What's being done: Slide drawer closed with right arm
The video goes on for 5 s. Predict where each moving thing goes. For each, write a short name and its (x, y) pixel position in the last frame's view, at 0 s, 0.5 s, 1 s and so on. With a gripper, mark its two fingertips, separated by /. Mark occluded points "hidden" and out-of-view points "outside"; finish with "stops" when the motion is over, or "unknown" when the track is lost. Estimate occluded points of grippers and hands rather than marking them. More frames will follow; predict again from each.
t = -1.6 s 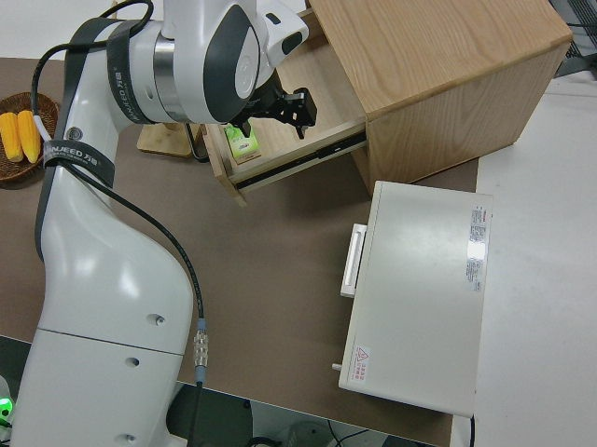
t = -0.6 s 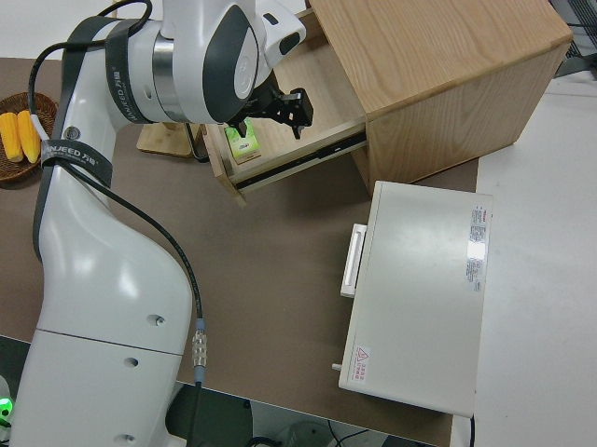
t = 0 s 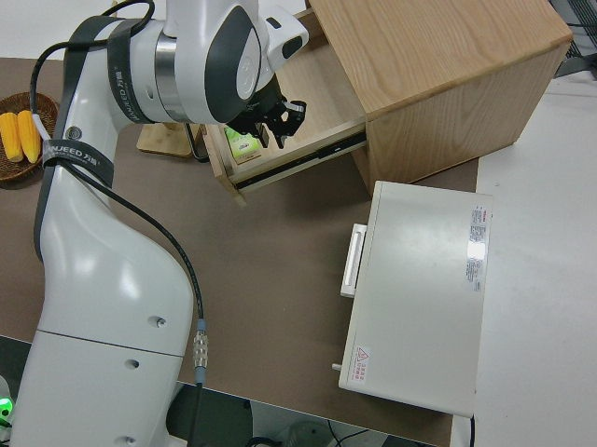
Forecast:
wooden drawer with black handle: (275, 104) (275, 104) (275, 104) (275, 104) (275, 104) (275, 104) (275, 104) (275, 104) (282, 101) (305, 92) (329, 82)
green packet: (243, 141) (243, 141) (243, 141) (243, 141) (243, 141) (243, 141) (243, 141) (243, 140) (250, 137) (274, 127) (298, 116)
black robot gripper: (266, 146)/(282, 147) (258, 144)/(269, 145) (251, 142)/(256, 142) (205, 149)/(211, 146) (154, 157)/(160, 152) (136, 163)/(143, 157) (159, 167)/(165, 162) (181, 166)/(186, 161) (203, 154)/(208, 149) (225, 142)/(230, 138) (251, 134)/(256, 130)

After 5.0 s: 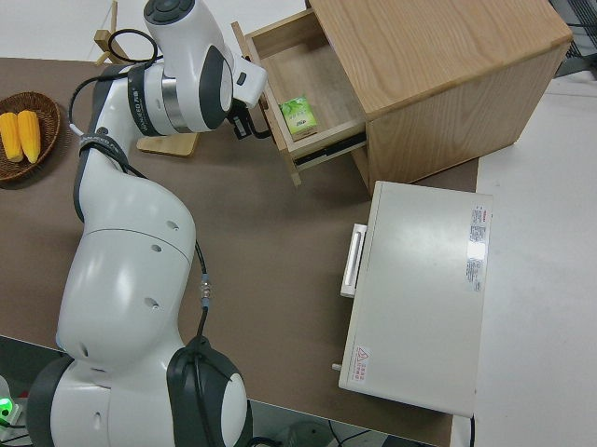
wooden drawer with black handle: (329, 82) (349, 74) (369, 65) (387, 58) (396, 55) (401, 53) (405, 51) stops
green packet: (298, 116) (319, 108) (340, 100) hidden hidden hidden hidden hidden hidden hidden hidden
black robot gripper: (251, 134)/(256, 130) (273, 126)/(277, 123) (295, 118)/(299, 115) (311, 116)/(316, 112) (320, 115)/(324, 111) (325, 114)/(329, 110) (330, 113)/(334, 109) (303, 117)/(309, 113) (270, 126)/(276, 123) (246, 135)/(254, 135) (241, 137)/(267, 137)

